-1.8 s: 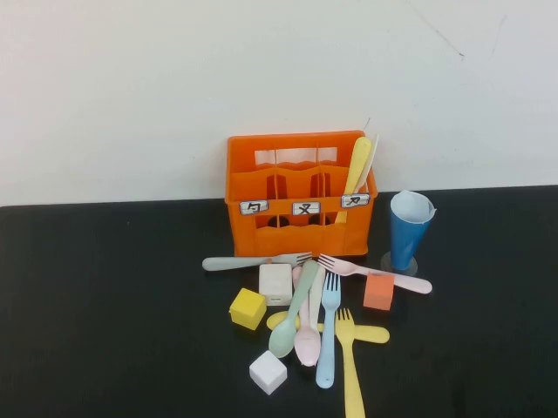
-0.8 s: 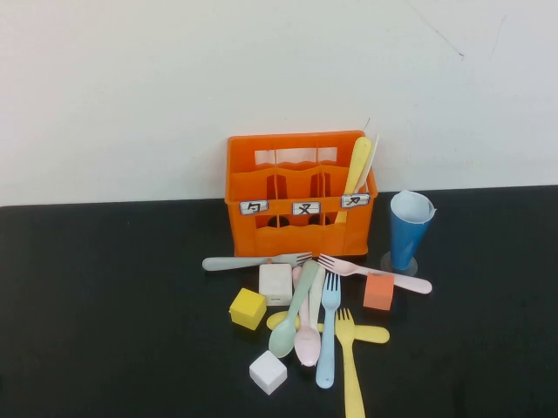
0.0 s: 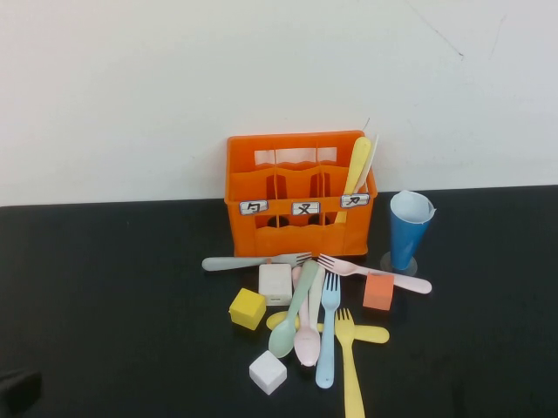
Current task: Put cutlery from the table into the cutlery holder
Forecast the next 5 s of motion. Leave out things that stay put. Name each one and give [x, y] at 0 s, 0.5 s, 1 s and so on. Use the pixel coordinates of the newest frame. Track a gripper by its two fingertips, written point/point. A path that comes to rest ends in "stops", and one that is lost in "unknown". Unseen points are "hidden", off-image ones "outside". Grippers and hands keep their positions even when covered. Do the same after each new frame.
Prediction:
yellow plastic fork: [350, 366] [350, 366] [350, 366] [350, 366] [353, 366] [353, 367] [357, 371] [375, 382] [385, 392] stops
robot's left gripper: [43, 374]/[43, 374] [142, 312]/[142, 312] [291, 324]/[298, 329] [341, 332]/[361, 344] [352, 354]/[374, 362] [351, 354]/[372, 361] [361, 363]/[367, 365] [370, 334]/[373, 335] [383, 350]/[399, 377] [396, 382]/outside [395, 399]/outside

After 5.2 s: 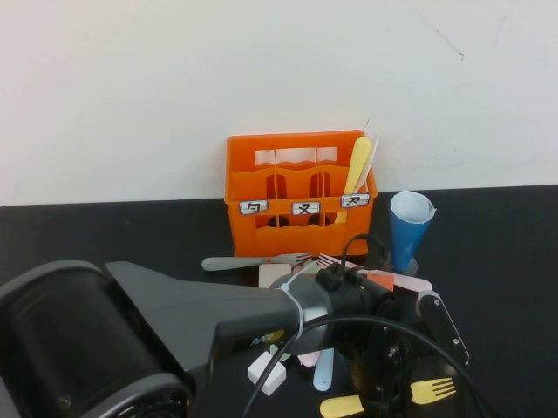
yellow plastic fork: [387, 399] [381, 338] [352, 214] [296, 129] [285, 121] [295, 171] [289, 205] stops
robot's left gripper: [398, 405]/[402, 415] [417, 352]/[423, 361] [343, 210]/[352, 214] [290, 113]/[300, 114] [280, 125]/[288, 125] [302, 152]/[316, 154] [308, 136]/[333, 143] [297, 235]/[297, 235] [321, 351]/[328, 355] [346, 326]/[370, 335] [330, 318]/[353, 326]

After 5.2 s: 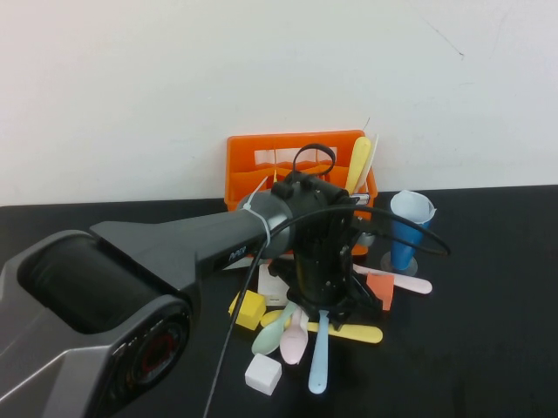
blue plastic fork: [323, 336] [319, 341] [320, 343] [323, 344] [323, 344] [325, 345] [335, 337] [356, 269] [343, 189] [332, 183] [322, 178]
robot's left gripper: [328, 322]/[351, 330] [323, 330]/[346, 338] [335, 335]/[338, 336] [345, 344]/[347, 344] [320, 340]/[350, 359] [328, 352]/[352, 366] [335, 360]/[343, 365] [369, 274]/[378, 279] [329, 165]/[339, 167] [315, 133]/[324, 134] [293, 156]/[309, 159]

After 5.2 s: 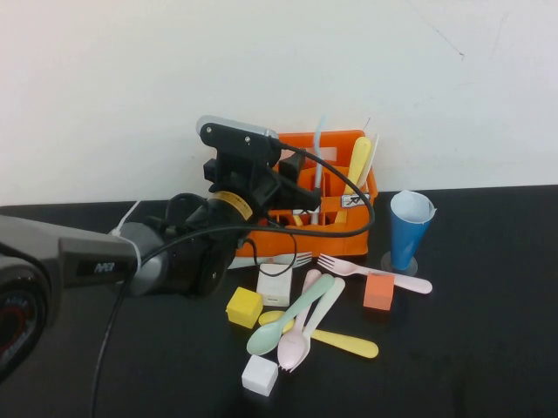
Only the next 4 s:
blue plastic fork: [317, 176] [299, 191] [292, 197] stops
robot's left gripper: [288, 157]/[308, 160] [276, 111]/[278, 111] [195, 203]/[196, 203] [141, 284]/[141, 284] [30, 348]/[30, 348] outside outside outside outside

